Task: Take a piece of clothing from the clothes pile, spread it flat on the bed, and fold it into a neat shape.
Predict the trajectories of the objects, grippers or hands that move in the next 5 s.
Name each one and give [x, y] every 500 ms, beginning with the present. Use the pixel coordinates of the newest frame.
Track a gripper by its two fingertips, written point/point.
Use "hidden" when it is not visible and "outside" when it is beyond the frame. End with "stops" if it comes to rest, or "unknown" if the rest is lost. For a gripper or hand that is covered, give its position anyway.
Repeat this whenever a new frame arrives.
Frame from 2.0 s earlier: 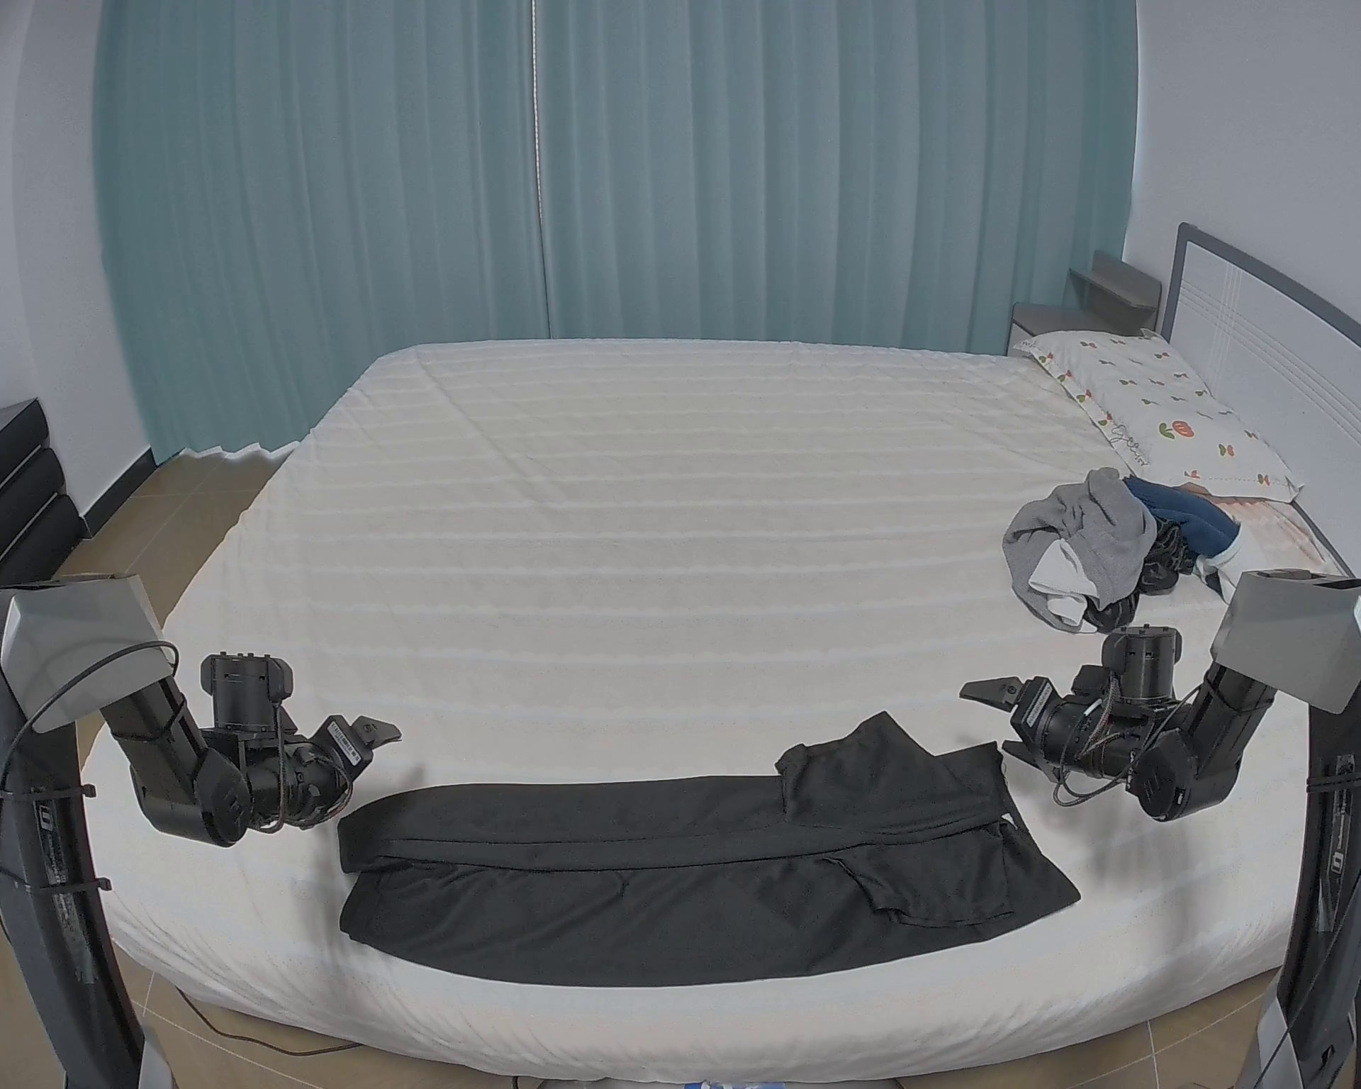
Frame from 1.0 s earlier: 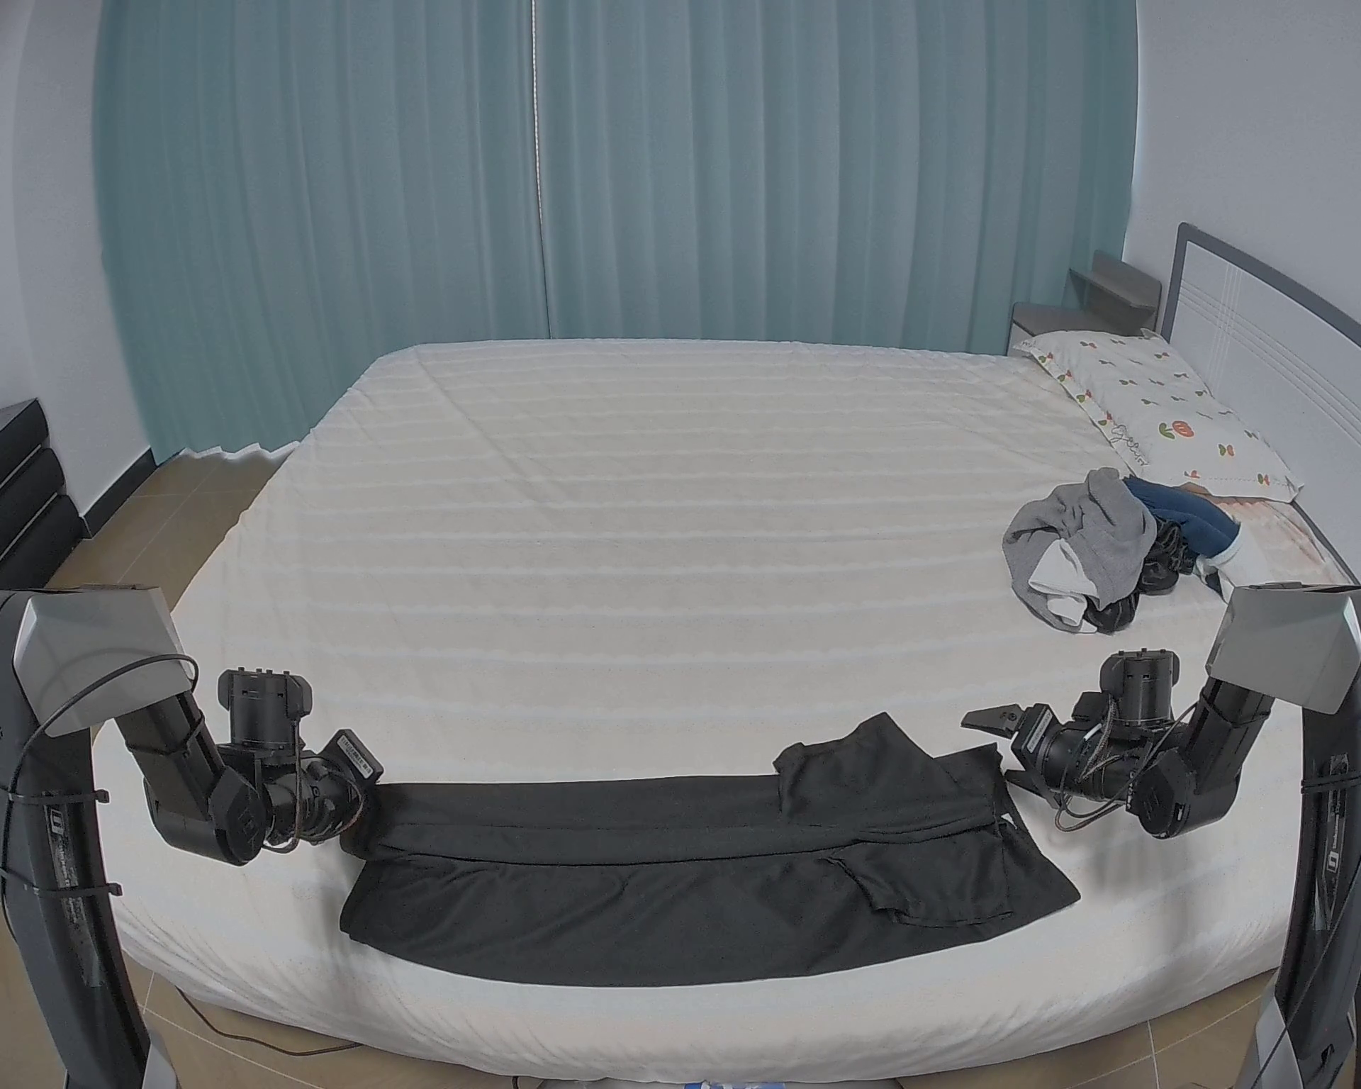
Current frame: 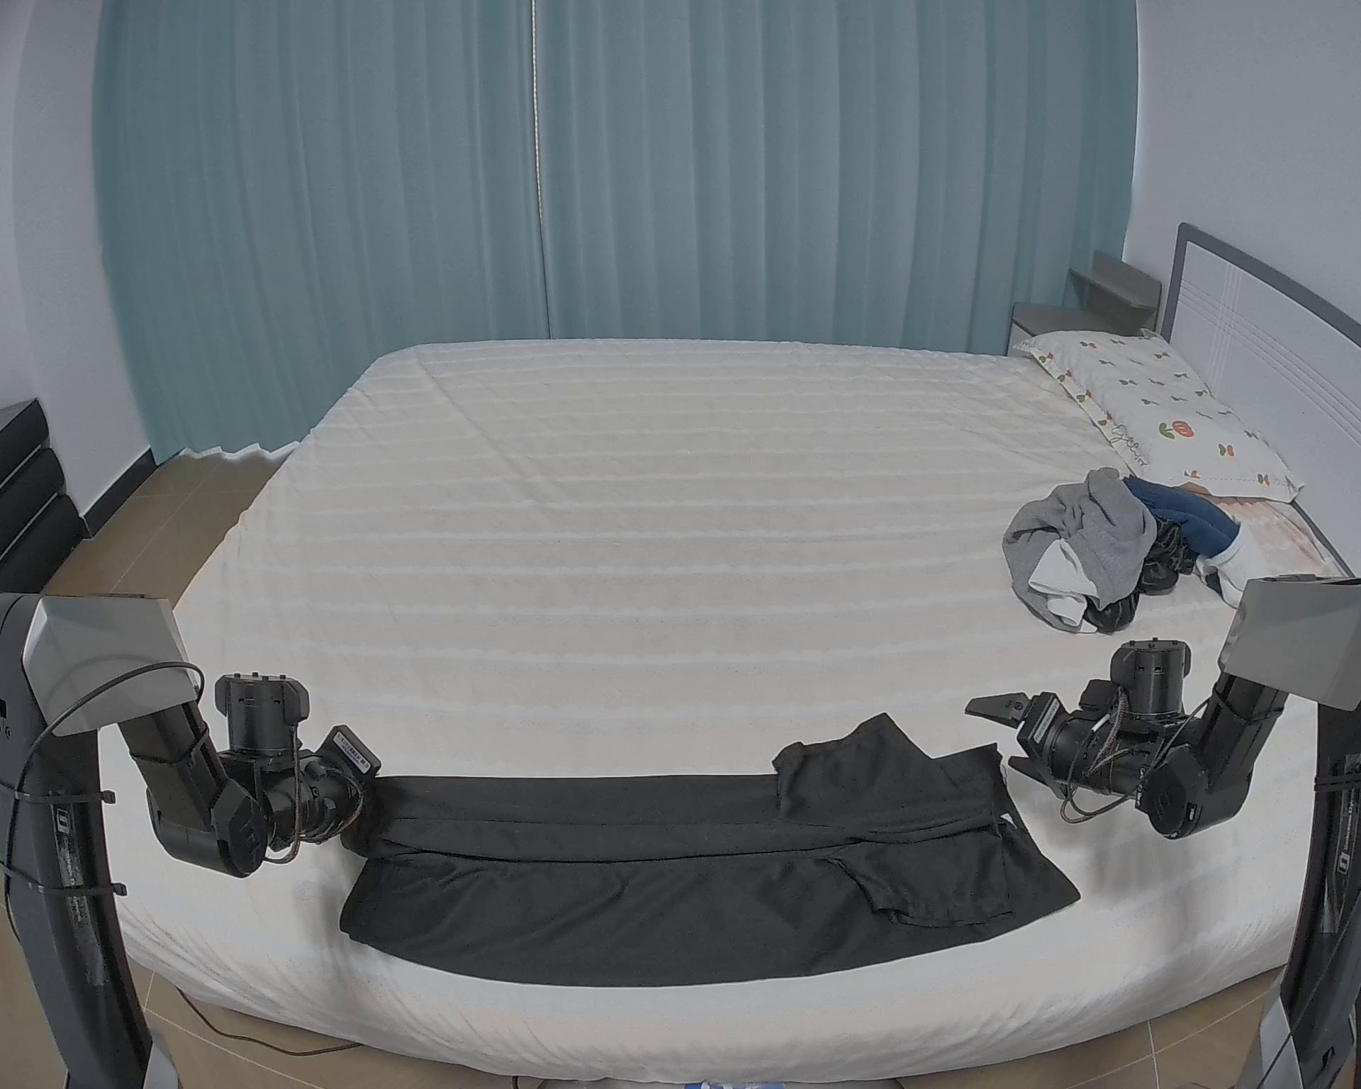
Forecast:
robot's left gripper: [370, 770]/[373, 766] [371, 770]/[374, 767] [371, 770]/[374, 767] [374, 778]/[376, 774] [360, 804]/[402, 751] [336, 784]/[374, 713] stops
robot's right gripper: [973, 698]/[1013, 751] [958, 723]/[1002, 770] [979, 746]/[981, 748] [998, 729]/[1000, 732] [978, 701]/[1016, 747] [954, 735]/[1002, 778] [952, 736]/[1003, 773] [927, 731]/[979, 764] [941, 765]/[944, 767] [967, 783]/[970, 785] [951, 768]/[1000, 791]

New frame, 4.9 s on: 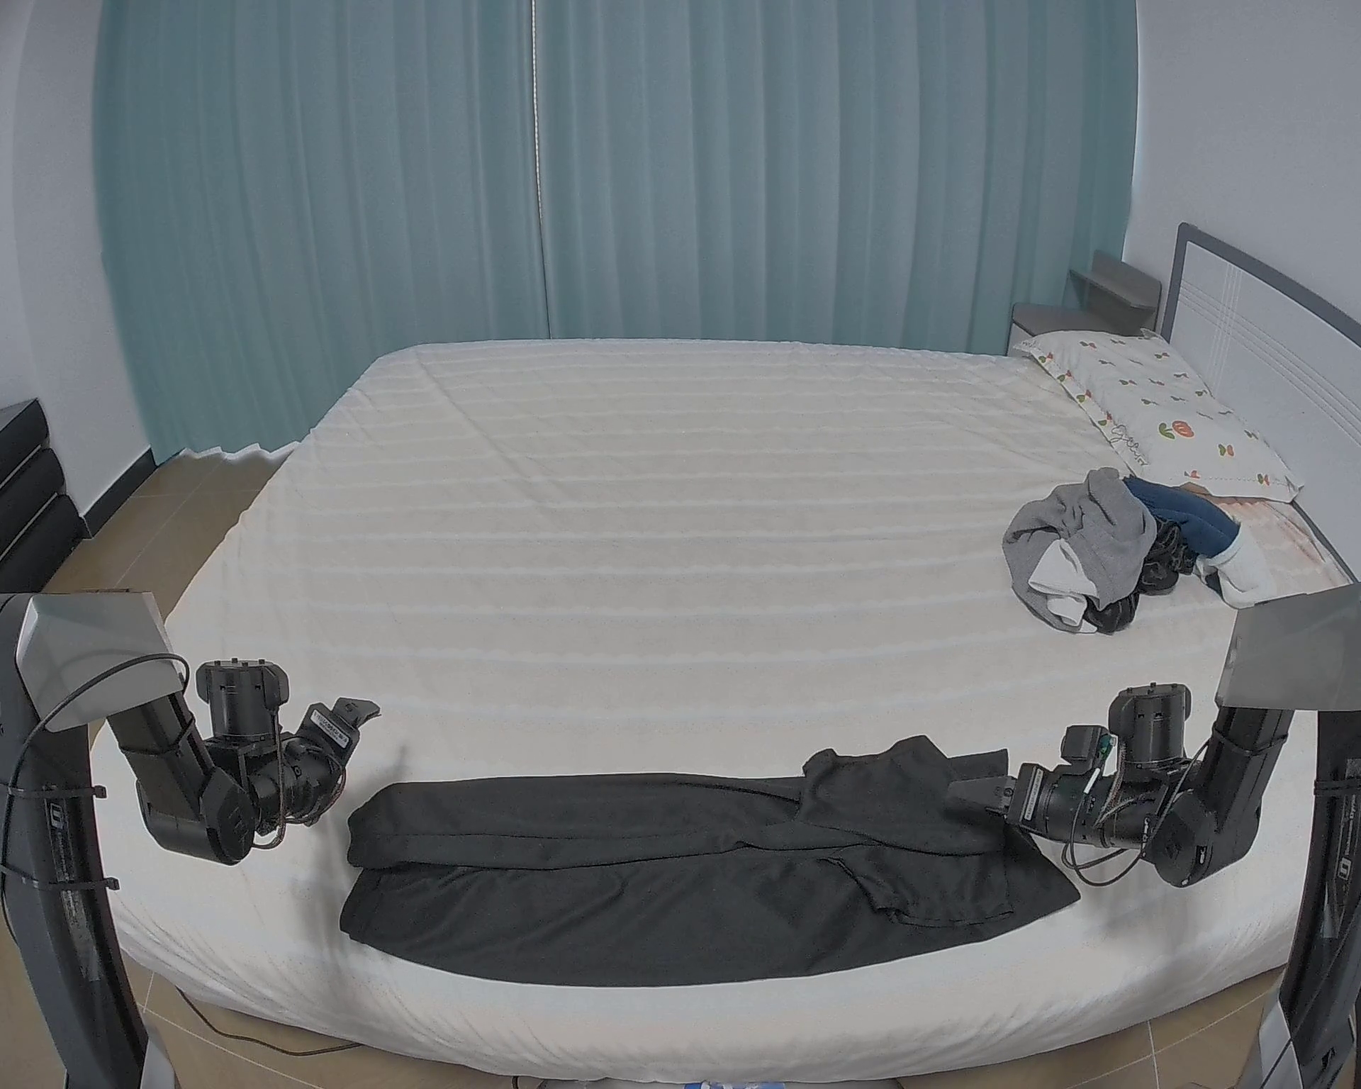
black trousers: [717, 866] [717, 866] [717, 866] [714, 864] [710, 861] [710, 864] [709, 844] [707, 823] stops
robot's left gripper: [336, 780]/[374, 709] [333, 799]/[379, 732] [336, 851]/[405, 805] [376, 816]/[380, 813] [363, 786]/[367, 783] [332, 816]/[392, 768] [345, 806]/[402, 756] [344, 849]/[405, 802] [351, 854]/[409, 819] [347, 864]/[351, 862] [330, 879]/[334, 877]
robot's right gripper: [955, 780]/[990, 795] [940, 751]/[998, 787] [924, 762]/[984, 797] [924, 762]/[983, 799] [924, 761]/[983, 798] [923, 764]/[982, 800] [936, 739]/[994, 778] [961, 743]/[1007, 801] [962, 757]/[1008, 813] [974, 756]/[1018, 813] [975, 758]/[1019, 815]

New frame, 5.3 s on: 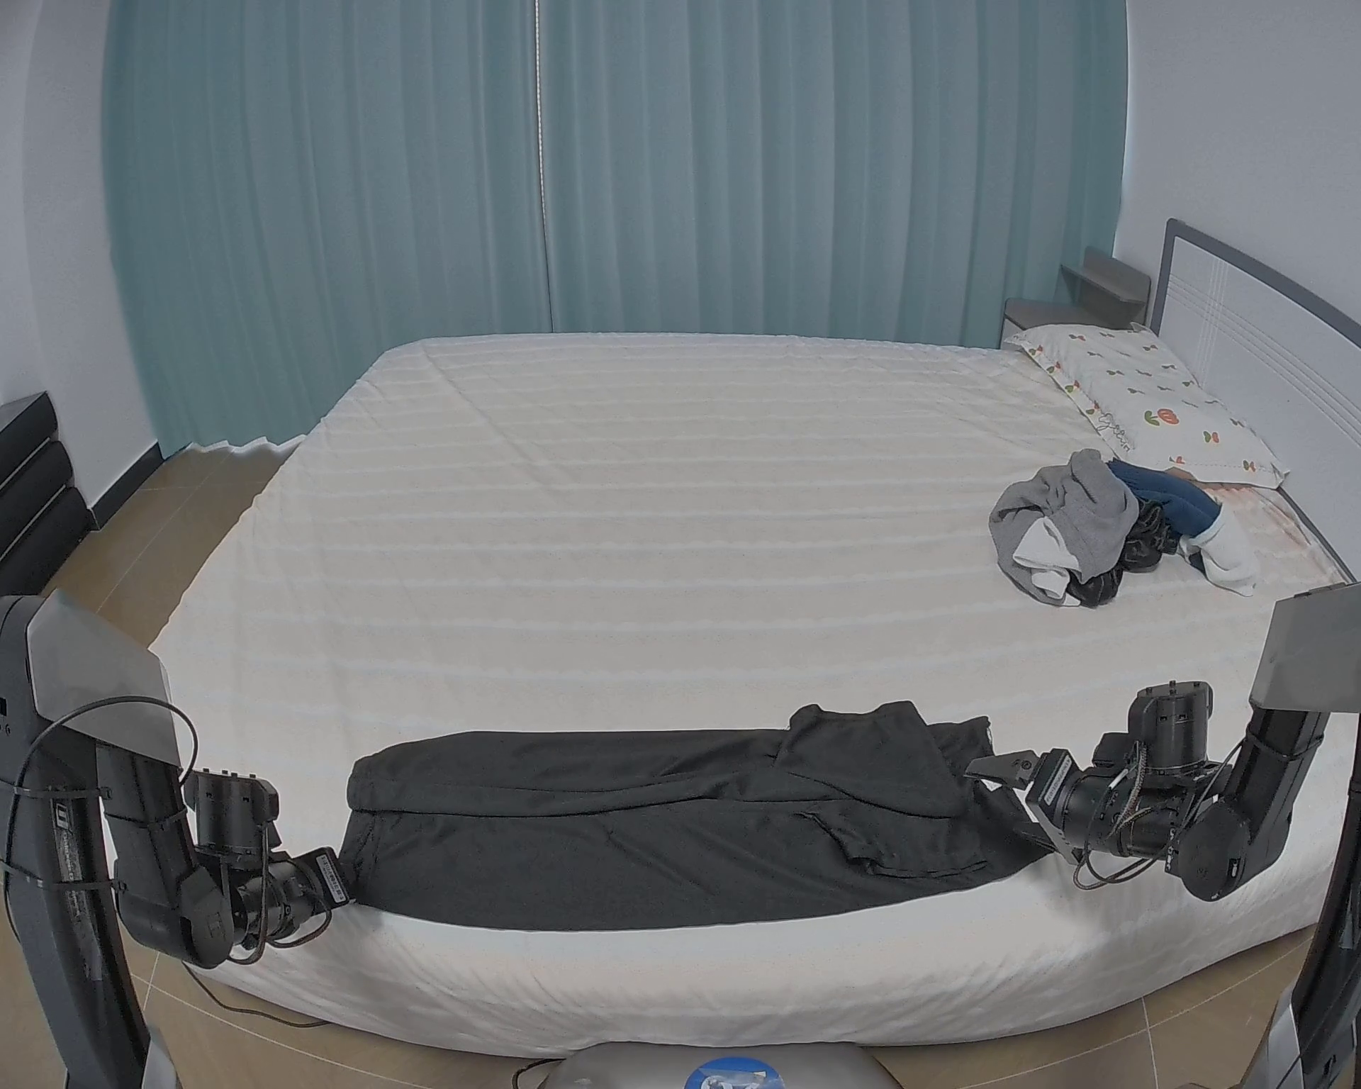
robot's left gripper: [315, 883]/[347, 872] [303, 861]/[362, 813] [326, 822]/[362, 751] stops
robot's right gripper: [974, 759]/[1019, 816] [977, 758]/[1021, 815] [928, 806]/[981, 861] [893, 810]/[950, 865] [888, 810]/[948, 862] [921, 834]/[925, 837] [933, 845]/[937, 849] [921, 769]/[980, 822] [957, 712]/[1001, 773] [957, 745]/[1004, 800] [924, 712]/[970, 766]

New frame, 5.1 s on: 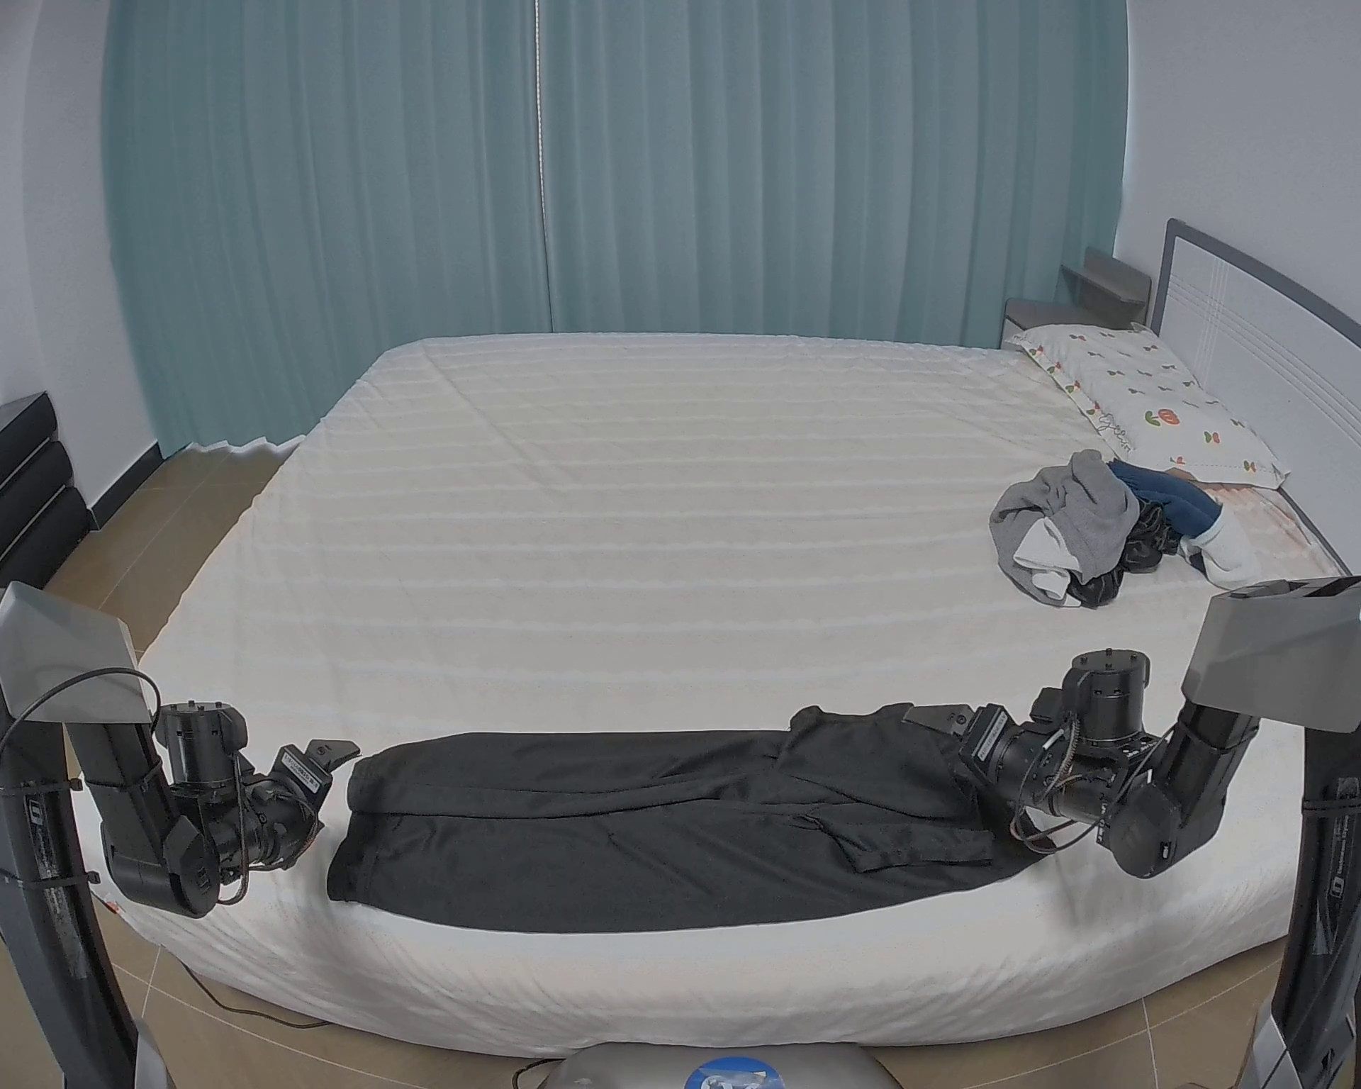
robot's left gripper: [319, 819]/[355, 748] [321, 819]/[357, 749] [322, 820]/[357, 750] [321, 820]/[357, 750] [321, 820]/[357, 750] [320, 819]/[356, 748] [334, 833]/[374, 762] [345, 819]/[390, 750] [349, 820]/[395, 756] [362, 776]/[365, 772] [358, 760]/[360, 757]
robot's right gripper: [914, 706]/[960, 759] [911, 692]/[956, 744] [928, 741]/[934, 747] [949, 761]/[952, 764] [959, 780]/[962, 782] [939, 757]/[989, 808] [888, 739]/[944, 803] [876, 752]/[933, 815] [880, 752]/[939, 815] [881, 738]/[937, 803] [908, 786]/[916, 795]

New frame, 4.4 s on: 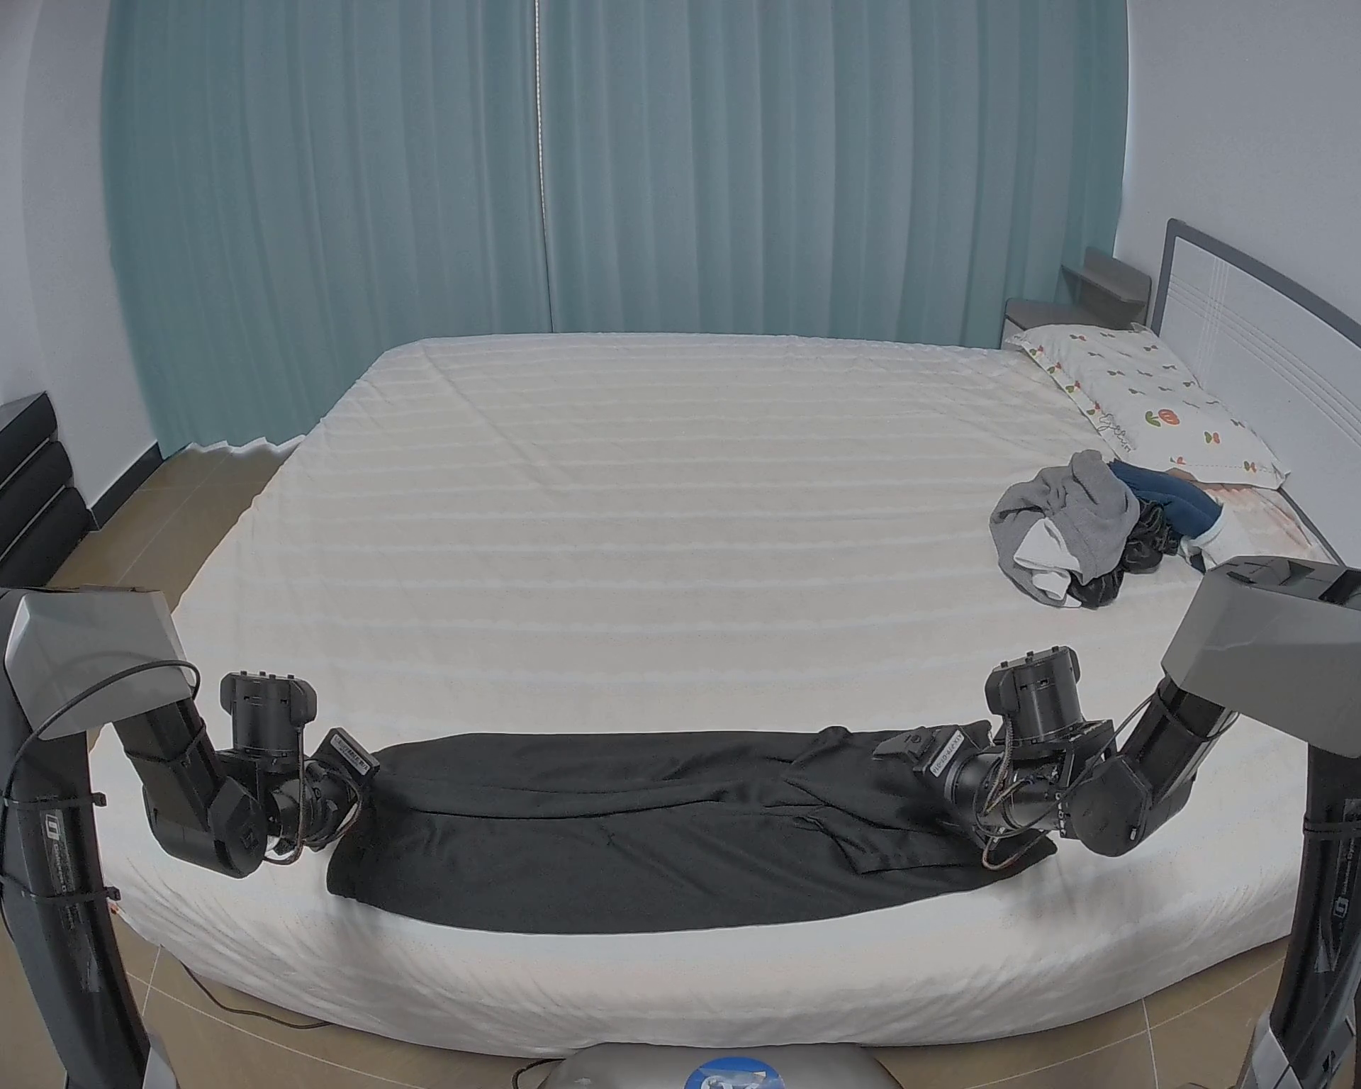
robot's left gripper: [363, 777]/[366, 774] [358, 761]/[361, 758] [357, 754]/[360, 750] [349, 675]/[350, 671] [349, 741]/[352, 737] [355, 795]/[357, 792] [330, 825]/[379, 769] [310, 775]/[351, 708] [329, 766]/[386, 712] [351, 808]/[416, 769] [352, 799]/[417, 760]
robot's right gripper: [883, 743]/[941, 807] [898, 776]/[926, 806] [920, 762]/[923, 766] [941, 615]/[943, 619] [945, 724]/[948, 727] [942, 766]/[945, 769] [921, 736]/[973, 776] [966, 667]/[1006, 730] [962, 684]/[1002, 746] [945, 700]/[987, 760] [947, 698]/[989, 758]

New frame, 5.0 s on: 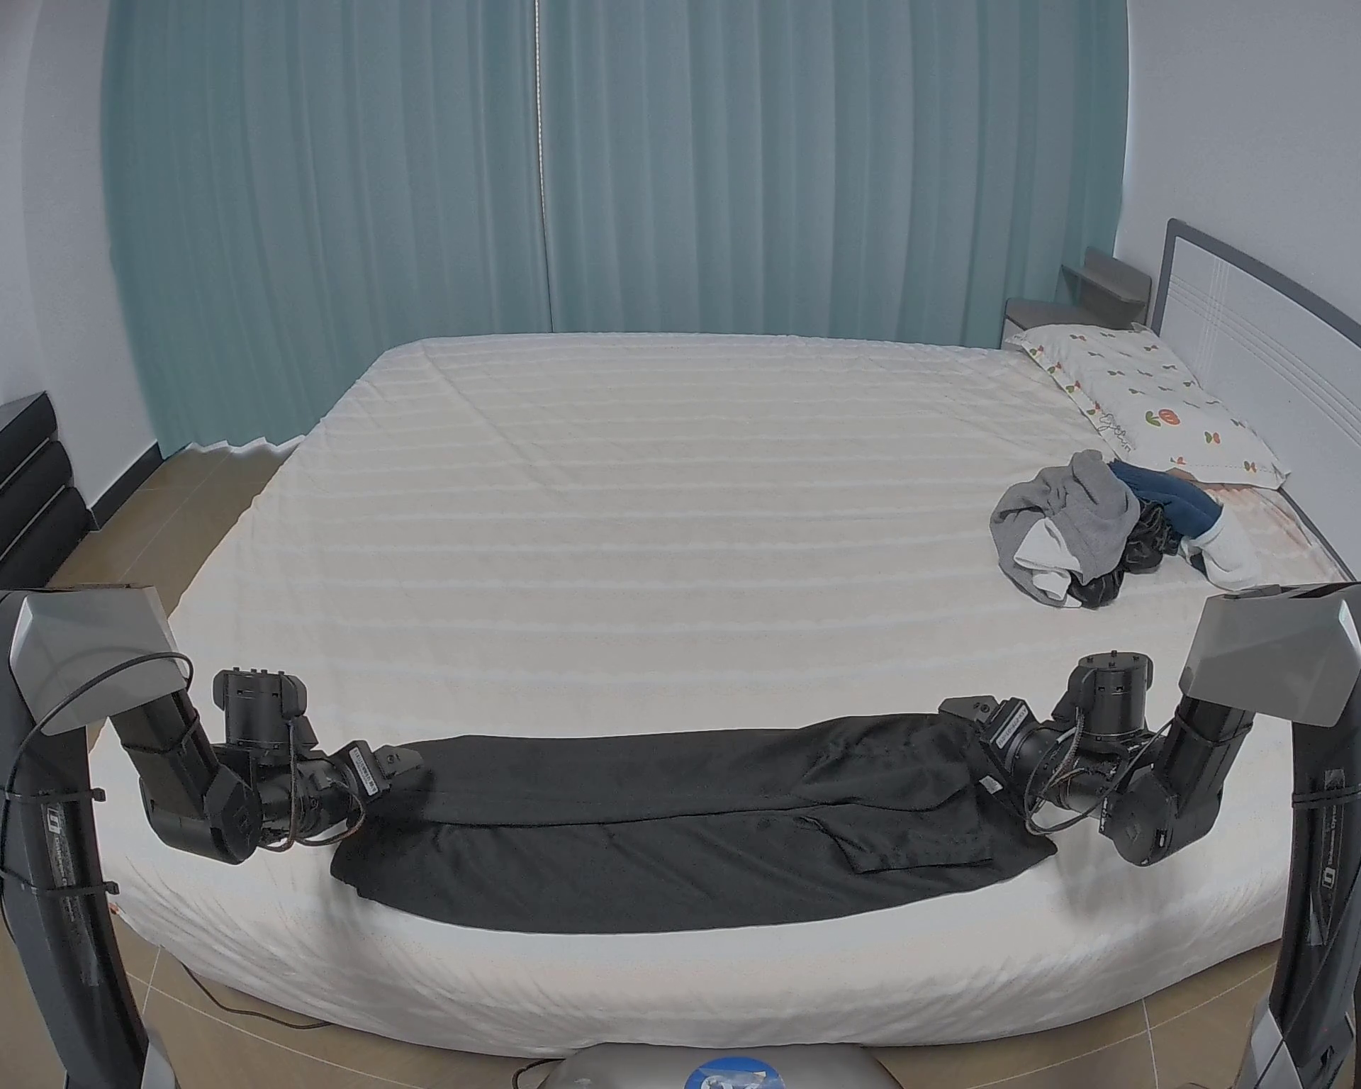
black trousers: [691, 823] [692, 823] [693, 823] [687, 822] [672, 819] [659, 817] [660, 807] [663, 790] [648, 788] [608, 789] [557, 793]
robot's left gripper: [352, 799]/[417, 760] [362, 809]/[428, 775] [376, 813]/[422, 792] [384, 796]/[389, 794] [345, 766]/[350, 763] [325, 744]/[329, 740] [339, 745]/[343, 741] [370, 733]/[374, 729] [413, 709]/[419, 705] [513, 712]/[520, 708] [612, 709]/[619, 705]
robot's right gripper: [947, 698]/[989, 758] [948, 696]/[990, 757] [947, 697]/[989, 757] [954, 690]/[995, 751] [968, 679]/[1007, 741] [975, 673]/[1014, 736] [969, 674]/[1009, 736] [968, 675]/[1007, 737] [967, 677]/[1006, 740] [959, 682]/[999, 744] [957, 682]/[997, 744]

